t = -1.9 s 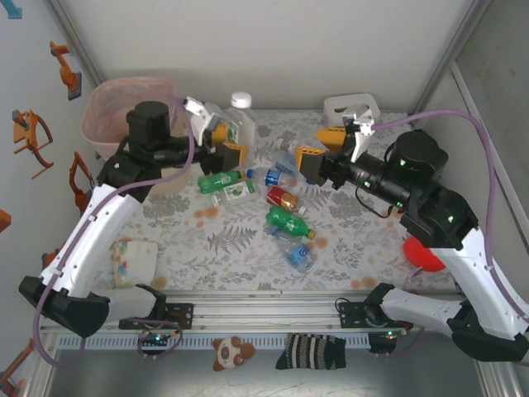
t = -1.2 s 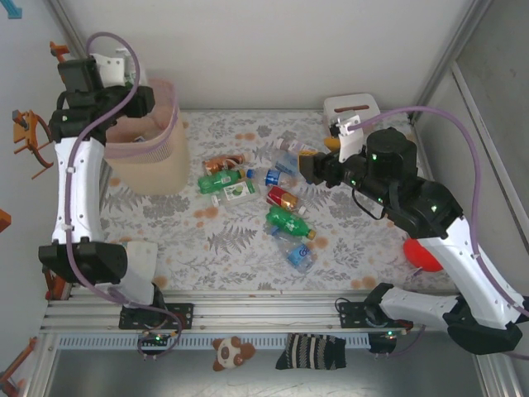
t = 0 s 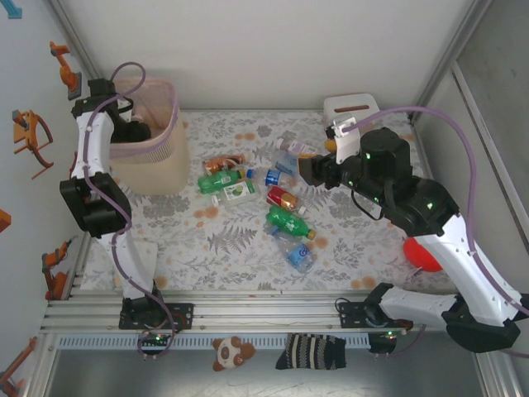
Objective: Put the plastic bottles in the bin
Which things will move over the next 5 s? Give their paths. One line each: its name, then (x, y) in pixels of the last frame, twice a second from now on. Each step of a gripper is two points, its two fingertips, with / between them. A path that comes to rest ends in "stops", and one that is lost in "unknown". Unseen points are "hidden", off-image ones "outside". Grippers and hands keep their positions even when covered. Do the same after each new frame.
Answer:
clear water bottle with blue label: (293, 251) (293, 251) (293, 251) (293, 251) (293, 251) (293, 251) (293, 252) (288, 232) (284, 212) (280, 194) (277, 181)
robot's left gripper: (125, 141)/(146, 141) (122, 131)/(144, 130) (126, 122)/(148, 121) (135, 121)/(155, 118) (139, 123)/(157, 120) (140, 125)/(158, 121) (142, 125)/(159, 121) (151, 124)/(166, 122) (193, 120)/(205, 128) (242, 132)/(245, 155) (282, 159)/(274, 191)
robot's right gripper: (301, 157)/(325, 146) (298, 159)/(321, 148) (283, 180)/(301, 170) (267, 215)/(281, 205) (265, 230)/(277, 221) (265, 236)/(275, 227) (267, 236)/(273, 230) (261, 228)/(267, 223) (256, 188)/(264, 184) (272, 156)/(280, 151) (267, 153)/(273, 147)

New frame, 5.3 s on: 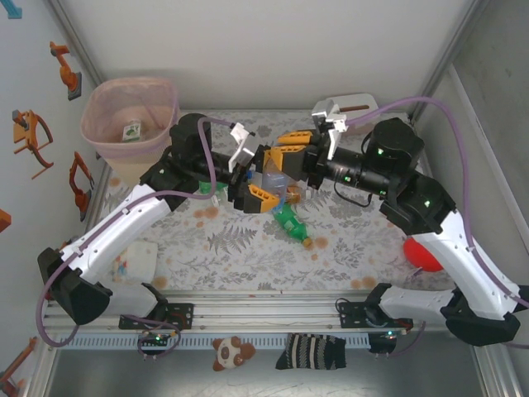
clear water bottle with blue label: (276, 176) (280, 177) (276, 169) (244, 131) (160, 87) (120, 88) (141, 105) (152, 117) stops
robot's left gripper: (288, 174)/(276, 204) (286, 180)/(276, 206) (285, 181)/(277, 203) (245, 135)/(252, 153) (162, 103)/(177, 106) (130, 106)/(142, 93) (142, 115)/(147, 95) (152, 124)/(154, 98) (148, 119)/(150, 92) (138, 110)/(147, 86) (143, 118)/(157, 100)
robot's right gripper: (274, 150)/(279, 143) (282, 143)/(287, 135) (283, 147)/(297, 131) (315, 141)/(336, 130) (319, 142)/(341, 132) (319, 143)/(341, 134) (324, 147)/(346, 137) (332, 147)/(355, 138) (321, 148)/(344, 140) (302, 154)/(323, 147) (287, 173)/(303, 167)

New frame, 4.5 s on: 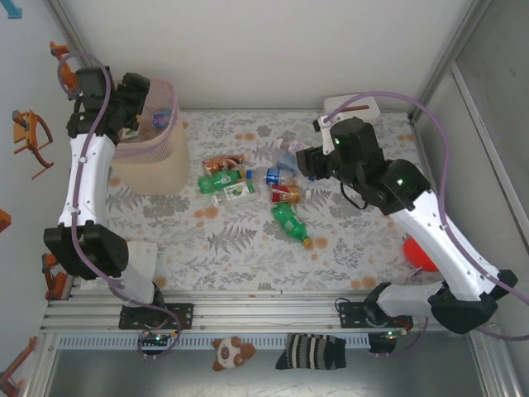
green bottle with yellow cap: (291, 224) (291, 224) (291, 224) (290, 224) (288, 218) (285, 194) (281, 170) (278, 153) (276, 148) (276, 148) (256, 140)
robot's left gripper: (138, 110)/(147, 85) (142, 118)/(156, 99) (152, 125)/(166, 111) (155, 130)/(169, 116) (159, 131)/(172, 117) (171, 132)/(184, 120) (221, 126)/(233, 124) (253, 133)/(264, 140) (274, 137)/(283, 145) (275, 136)/(282, 143) (272, 133)/(279, 139)
robot's right gripper: (302, 153)/(324, 147) (288, 171)/(305, 166) (283, 207)/(298, 201) (300, 241)/(315, 234) (300, 246)/(309, 242) (298, 240)/(306, 237) (285, 208)/(293, 206) (274, 184)/(282, 181) (271, 182)/(279, 179) (271, 182)/(279, 179) (271, 182)/(287, 177)

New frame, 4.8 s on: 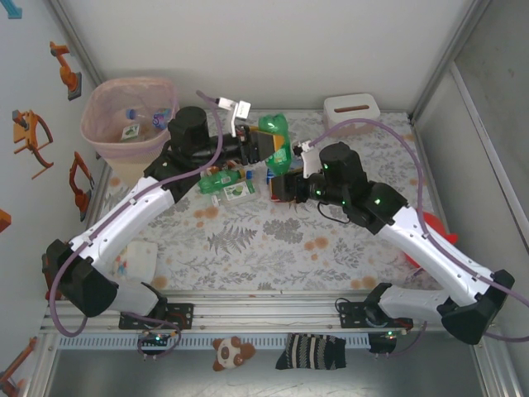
green bottle with yellow cap: (276, 147) (217, 125) (158, 104) (119, 93) (123, 111) (127, 125) (128, 129) (128, 133) (129, 136) hidden hidden
robot's left gripper: (274, 135)/(282, 142) (240, 119)/(249, 121) (144, 85)/(158, 82) (103, 87)/(121, 85) (105, 115)/(123, 114) (118, 136)/(136, 134) (118, 136)/(141, 133) (114, 121)/(138, 116) (130, 115)/(151, 109) (161, 131)/(179, 127) (165, 129)/(182, 125)
robot's right gripper: (270, 182)/(283, 177) (281, 180)/(297, 175) (283, 182)/(300, 177) (283, 182)/(300, 176) (282, 182)/(299, 176) (282, 182)/(299, 176) (285, 181)/(303, 176) (287, 176)/(306, 171) (293, 176)/(309, 171) (303, 193)/(316, 183) (311, 201)/(316, 188)

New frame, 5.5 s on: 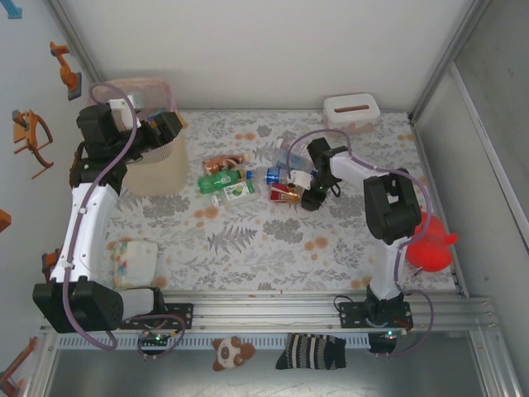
amber bottle with red label: (288, 194) (287, 195) (284, 192) (280, 167) (277, 138) (276, 129) (279, 124) (280, 125) (239, 111) (187, 93) (131, 101)
robot's left gripper: (166, 125)/(182, 120) (167, 124)/(183, 119) (174, 124)/(189, 120) (209, 118)/(223, 123) (244, 118)/(256, 131) (273, 118)/(282, 133) (281, 121)/(286, 136) (282, 122)/(286, 135) (261, 111)/(269, 121) (181, 91)/(197, 93) (105, 99)/(126, 99)
robot's right gripper: (305, 206)/(308, 196) (304, 206)/(306, 199) (302, 208)/(304, 201) (289, 189)/(293, 183) (280, 164)/(284, 159) (273, 157)/(277, 151) (274, 154)/(278, 147) (274, 154)/(278, 147) (280, 164)/(291, 150) (286, 167)/(298, 153) (285, 166)/(297, 153)

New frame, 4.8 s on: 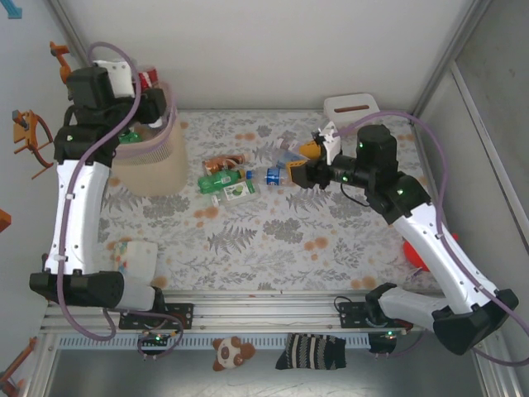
amber bottle with red label: (150, 96) (103, 108) (112, 117) (112, 131) (112, 132) hidden (117, 128) stops
robot's left gripper: (141, 94)/(161, 95) (96, 106)/(117, 107) (96, 125)/(118, 127) (99, 125)/(124, 127) (107, 111)/(133, 110) (141, 116)/(159, 112) (165, 126)/(180, 124) (172, 133)/(187, 131) (173, 136)/(188, 133) stops
robot's right gripper: (286, 166)/(298, 152) (286, 167)/(297, 154) (285, 167)/(297, 154) (285, 167)/(297, 154) (287, 162)/(299, 150) (287, 157)/(300, 150) (280, 173)/(289, 164) (253, 199)/(252, 181) (245, 202)/(241, 177) (245, 205)/(241, 184) (249, 209)/(246, 193)

